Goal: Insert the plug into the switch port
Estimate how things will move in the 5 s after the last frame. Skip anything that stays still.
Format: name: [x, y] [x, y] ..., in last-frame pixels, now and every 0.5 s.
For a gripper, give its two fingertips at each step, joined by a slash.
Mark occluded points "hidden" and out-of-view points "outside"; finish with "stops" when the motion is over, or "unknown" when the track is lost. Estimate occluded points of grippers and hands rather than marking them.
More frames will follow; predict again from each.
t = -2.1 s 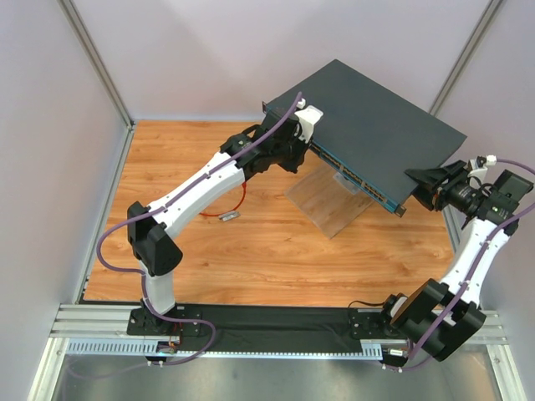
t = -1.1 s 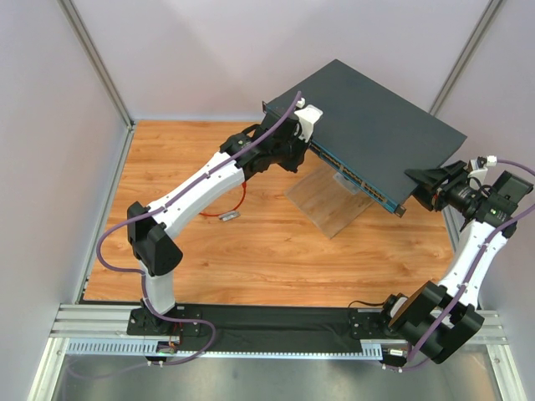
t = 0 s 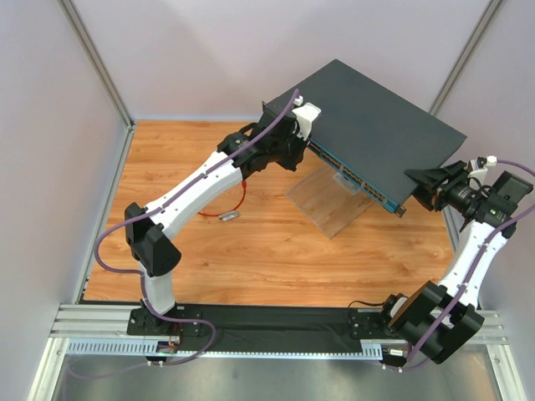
robot's left gripper: [298, 156]/[301, 158] [299, 156]/[301, 158] [300, 157]/[302, 159] [302, 154]/[305, 155] [306, 152]/[309, 154] [298, 153]/[309, 160] [281, 160]/[282, 161] [294, 156]/[294, 156] [300, 150]/[300, 150] [304, 147]/[304, 147] [307, 146]/[307, 146]

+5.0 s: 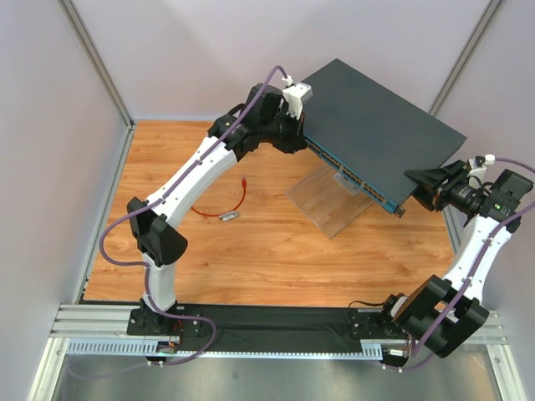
silver transceiver plug: [231, 216] [231, 216] [231, 216] [231, 216] [231, 217] [233, 218] [234, 218] [234, 222] [235, 225] [232, 191] [225, 157]
robot's left gripper: [307, 146]/[307, 146] [308, 146]/[308, 146] [281, 159]/[287, 162] [229, 203]/[238, 212] [222, 220]/[226, 226] [221, 221]/[227, 230] [232, 211]/[237, 217] [239, 220]/[241, 225] [239, 225]/[240, 227] [237, 174]/[239, 175] [221, 150]/[223, 149]
robot's right gripper: [405, 174]/[405, 185] [405, 174]/[405, 185] [407, 172]/[406, 184] [408, 170]/[417, 189] [425, 181]/[444, 199] [438, 167]/[466, 179] [441, 162]/[468, 174] [441, 159]/[468, 170] [439, 149]/[466, 159] [357, 129]/[382, 119] [249, 168]/[266, 143]

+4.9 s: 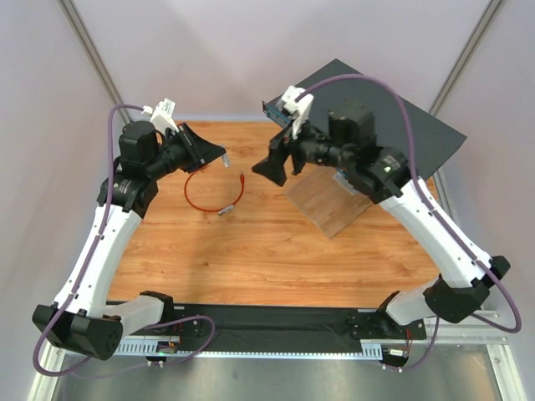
silver transceiver plug: [225, 157] [227, 155] [235, 169] [249, 193] [258, 218] [255, 225] [253, 223] [253, 222] [267, 210] [286, 167] [299, 157]
robot's left gripper: [221, 150]/[223, 149] [222, 149]/[223, 148] [222, 152]/[224, 150] [213, 152]/[227, 169] [238, 207]/[235, 227] [251, 213]/[246, 230] [252, 217]/[250, 225] [251, 221]/[251, 221] [259, 212]/[259, 212] [282, 171]/[282, 171] [294, 162]/[294, 162]
robot's right gripper: [254, 166]/[272, 141] [227, 170]/[244, 151] [232, 161]/[232, 160] [258, 191]/[258, 190] [267, 229]/[267, 228] [263, 232]/[263, 232] [262, 231]/[262, 231] [262, 232]/[263, 224] [285, 175]/[303, 159] [380, 159]/[409, 164] [410, 175]/[433, 195]

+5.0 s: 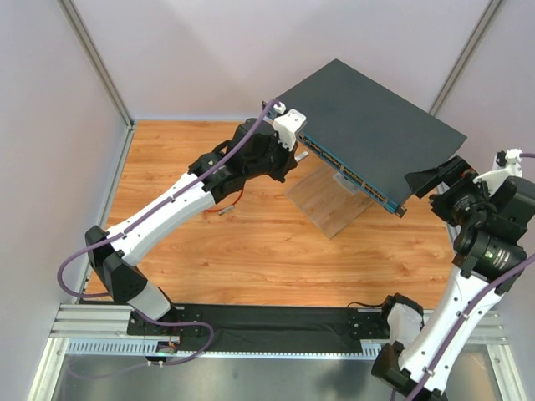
silver transceiver plug: [299, 157] [300, 154] [306, 153] [309, 149] stops
robot's left gripper: [295, 163]/[295, 163] [295, 160]/[295, 160] [301, 162]/[301, 162] [302, 156]/[302, 156] [303, 155]/[303, 155] [303, 155]/[303, 155] [303, 155]/[303, 155] [303, 153]/[303, 153] [304, 153]/[304, 153] [306, 153]/[306, 153] [308, 151]/[308, 151]
robot's right gripper: [409, 175]/[432, 194] [412, 175]/[426, 196] [409, 172]/[418, 190] [410, 175]/[412, 186] stops

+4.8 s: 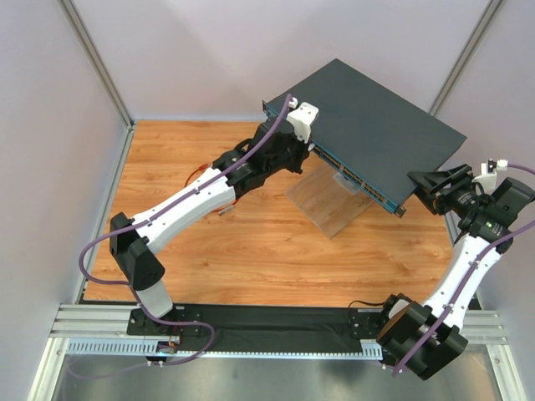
robot's left gripper: [307, 152]/[307, 152] [311, 148]/[312, 148] [295, 149]/[303, 154] [305, 154]/[305, 154] [309, 153]/[309, 153] [313, 152]/[313, 152] [313, 151]/[313, 151] [285, 161]/[290, 165] [219, 199]/[226, 206] [213, 221]/[218, 226] [217, 209]/[226, 217]
robot's right gripper: [410, 175]/[412, 186] [410, 174]/[412, 185] [410, 175]/[411, 186] [410, 174]/[412, 185] [410, 174]/[412, 185] [410, 174]/[412, 185] [410, 174]/[412, 185] [410, 174]/[412, 185] [410, 169]/[420, 189] [419, 164]/[437, 182] [425, 155]/[447, 171]

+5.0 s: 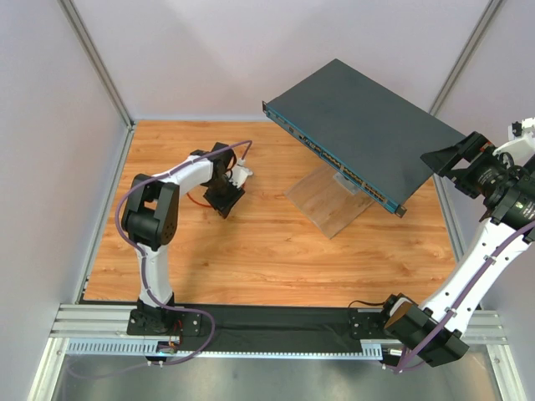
silver transceiver plug: hidden [227, 216] [233, 213] [240, 213] [247, 212] [254, 212] [255, 210] [262, 183] [261, 170] [257, 171] [256, 171]
robot's left gripper: [217, 209]/[226, 217] [227, 215]/[229, 216] [235, 212]/[235, 212] [246, 194]/[246, 194] [255, 211]/[255, 211] [257, 209]/[257, 209] [259, 206]/[259, 207] [238, 182]/[247, 198] [243, 171]/[252, 188] [250, 170]/[256, 180] [253, 172]/[257, 178]
robot's right gripper: [425, 155]/[447, 171] [424, 153]/[445, 166] [389, 144]/[415, 141] [317, 180]/[329, 157] [268, 194]/[274, 178] [258, 204]/[263, 191] [260, 199]/[260, 198] [275, 167]/[276, 167] [269, 161]/[269, 161] [264, 164]/[264, 164] [264, 164]/[264, 164]

